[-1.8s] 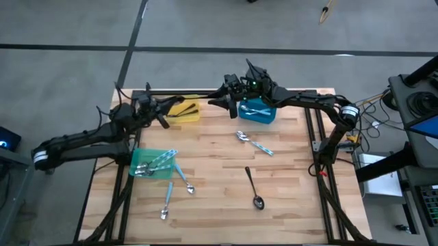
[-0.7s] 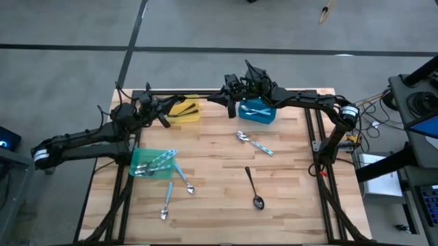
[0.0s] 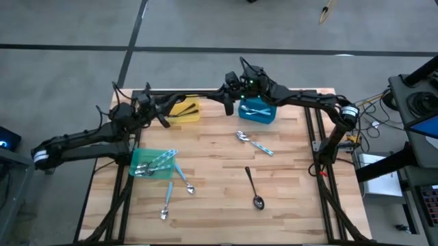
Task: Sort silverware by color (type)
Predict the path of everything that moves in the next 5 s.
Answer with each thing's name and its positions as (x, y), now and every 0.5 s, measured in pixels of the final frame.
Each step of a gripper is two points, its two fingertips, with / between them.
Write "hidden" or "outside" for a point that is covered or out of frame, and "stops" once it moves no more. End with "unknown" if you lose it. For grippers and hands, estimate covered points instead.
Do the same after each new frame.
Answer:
black spoon: (192, 96) (188, 95) (183, 98) (183, 103) (183, 106) stops
robot's left gripper: (174, 94)/(177, 98) (167, 87)/(173, 95) (160, 86)/(167, 95) stops
robot's right gripper: (207, 95)/(207, 95) (203, 91)/(203, 91) (194, 93)/(194, 93) (192, 98)/(192, 98) (192, 101)/(192, 101) stops

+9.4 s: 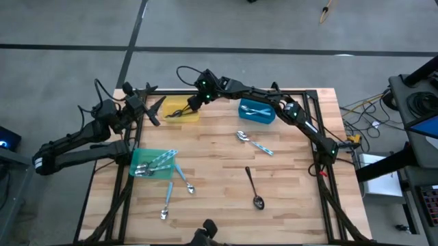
robot's right gripper: (189, 103)/(195, 99) (188, 104)/(194, 100) (185, 106)/(191, 102) (188, 107)/(194, 103) (188, 106)/(194, 102) (187, 107)/(194, 103) (185, 108)/(190, 103) (189, 99)/(196, 94) (207, 91)/(209, 90) (201, 93)/(201, 93) (197, 96)/(197, 96)

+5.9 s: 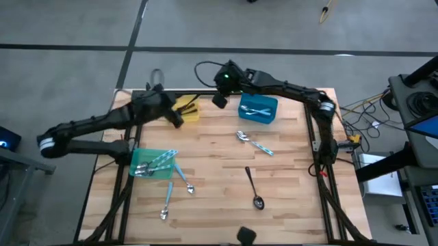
robot's left gripper: (183, 96)/(188, 104) (189, 104)/(191, 112) (190, 98)/(193, 105) stops
robot's right gripper: (217, 88)/(217, 87) (230, 94)/(230, 94) (236, 95)/(236, 95) stops

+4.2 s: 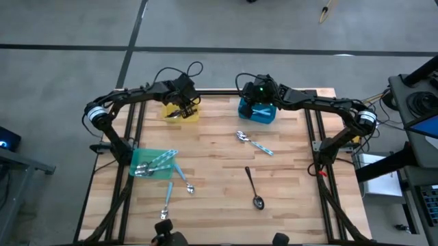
robot's left gripper: (187, 100)/(188, 102) (188, 97)/(190, 102) (188, 100)/(190, 106) (188, 102)/(189, 106) (188, 103)/(188, 104) (188, 104)/(188, 104) (185, 103)/(185, 103) (182, 108)/(182, 108) (182, 107)/(182, 108) (186, 103)/(188, 106) (185, 105)/(186, 105)

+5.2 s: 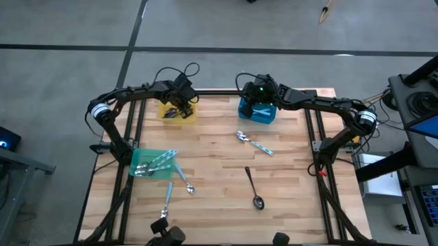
black spoon: (175, 113) (172, 114) (172, 116) stops
robot's left gripper: (185, 104)/(185, 104) (179, 109)/(179, 109) (179, 113)/(179, 113) (178, 114)/(178, 114) (176, 112)/(176, 112) (173, 114)/(173, 114) stops

